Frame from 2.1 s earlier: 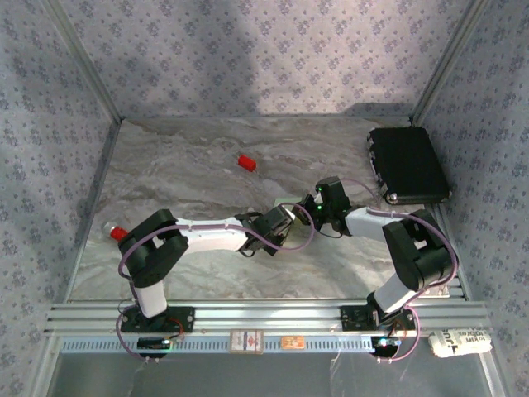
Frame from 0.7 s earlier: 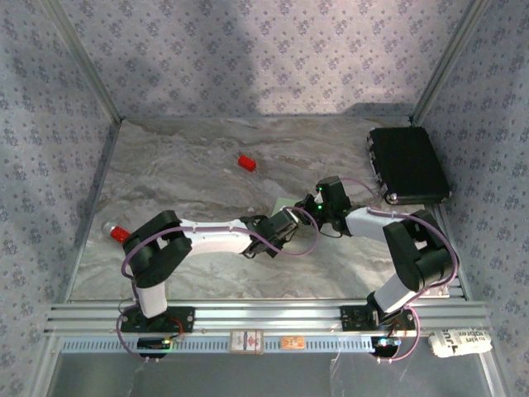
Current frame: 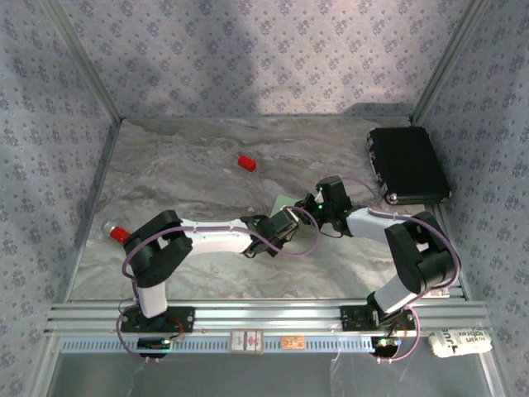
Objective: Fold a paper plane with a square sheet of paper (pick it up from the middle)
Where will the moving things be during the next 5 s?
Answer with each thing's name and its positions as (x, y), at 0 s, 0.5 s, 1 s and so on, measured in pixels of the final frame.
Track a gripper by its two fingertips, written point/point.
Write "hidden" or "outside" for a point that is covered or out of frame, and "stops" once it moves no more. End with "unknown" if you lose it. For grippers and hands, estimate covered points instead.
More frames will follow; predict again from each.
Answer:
robot's left gripper: (271, 233)/(276, 237) (270, 231)/(276, 238) (271, 231)/(277, 237) (273, 233)/(275, 235) (270, 230)/(276, 236) (272, 232)/(274, 234) (276, 236)/(276, 236) (280, 236)/(280, 236) (283, 238)/(283, 238) (285, 240)/(285, 240) (288, 238)/(288, 238)
robot's right gripper: (292, 211)/(292, 211) (292, 211)/(292, 211) (292, 211)/(293, 211) (293, 211)/(293, 211) (293, 211)/(293, 211) (293, 211)/(293, 211) (295, 207)/(301, 214) (303, 202)/(314, 211) (303, 206)/(312, 214) (300, 209)/(306, 214) (294, 215)/(299, 218)

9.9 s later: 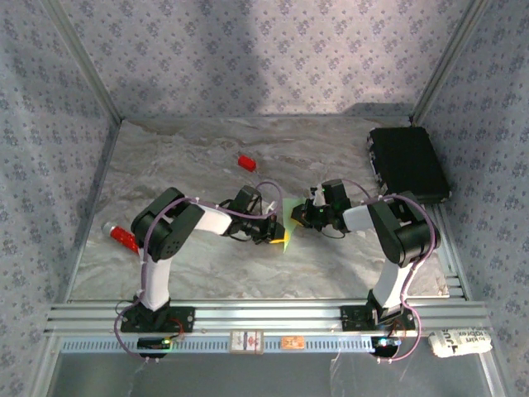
robot's left gripper: (287, 240)/(287, 240) (286, 242)/(287, 242) (285, 245)/(285, 245) (285, 246)/(285, 246) (284, 248)/(284, 248) (283, 250)/(283, 250) (283, 252)/(283, 252) (280, 260)/(280, 260) (279, 253)/(279, 253) (298, 232)/(298, 232) (297, 235)/(297, 235)

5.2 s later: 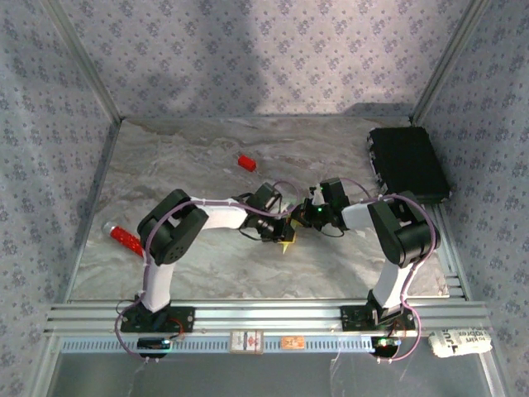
robot's left gripper: (294, 242)/(294, 242) (292, 244)/(292, 244) (285, 253)/(285, 253) (286, 245)/(286, 245) (296, 228)/(296, 228) (291, 234)/(291, 234) (289, 238)/(289, 238) stops
robot's right gripper: (291, 217)/(291, 217) (291, 217)/(291, 218) (291, 217)/(291, 218) (292, 217)/(292, 217) (292, 217)/(292, 217) (292, 217)/(292, 217) (297, 216)/(298, 217) (289, 216)/(290, 217) (297, 214)/(298, 214) (305, 205)/(307, 206) (315, 198)/(317, 199)

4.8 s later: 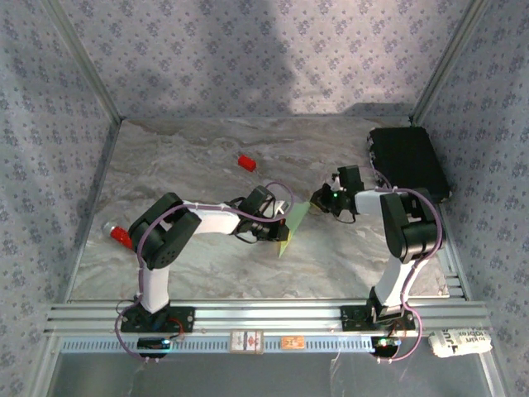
robot's left gripper: (288, 239)/(288, 239) (288, 239)/(288, 239) (288, 240)/(288, 240) (286, 243)/(286, 243) (282, 252)/(282, 252) (282, 252)/(282, 252) (283, 250)/(283, 250) (283, 250)/(283, 250) (283, 250)/(283, 250) (282, 250)/(282, 250) (295, 231)/(295, 231)
robot's right gripper: (312, 201)/(313, 202) (305, 192)/(306, 192) (290, 226)/(291, 226) (291, 225)/(291, 225) (292, 224)/(292, 225) (285, 227)/(285, 227) (284, 235)/(284, 236) (293, 225)/(293, 226) (300, 213)/(301, 214) (298, 217)/(298, 217) (297, 217)/(298, 217)

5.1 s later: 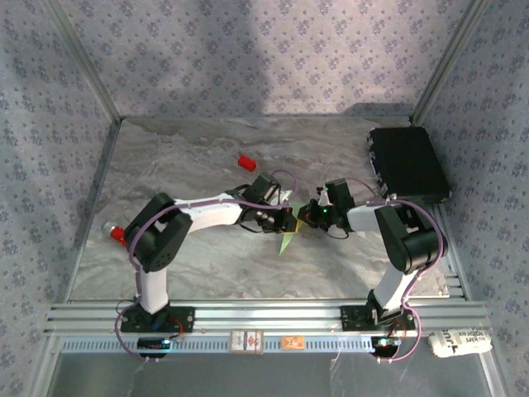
green folded paper: (293, 222) (293, 222) (293, 222) (293, 222) (293, 222) (293, 222) (293, 222) (295, 221) (292, 221) (273, 219) (254, 218)
robot's left gripper: (297, 231)/(297, 231) (292, 242)/(292, 242) (285, 249)/(285, 249) (275, 240)/(276, 240) (278, 229)/(282, 227) (281, 229)/(285, 228) (281, 232)/(285, 231) (285, 234)/(289, 232) (289, 231)/(289, 231) (265, 220)/(265, 220) (244, 224)/(244, 224)
robot's right gripper: (297, 217)/(298, 217) (297, 217)/(298, 217) (297, 218)/(297, 218) (299, 215)/(300, 216) (303, 219)/(306, 221) (300, 221)/(303, 223) (298, 226)/(301, 228) (299, 230)/(300, 231) (299, 231)/(300, 232) (301, 222)/(304, 224) (296, 220)/(299, 222)

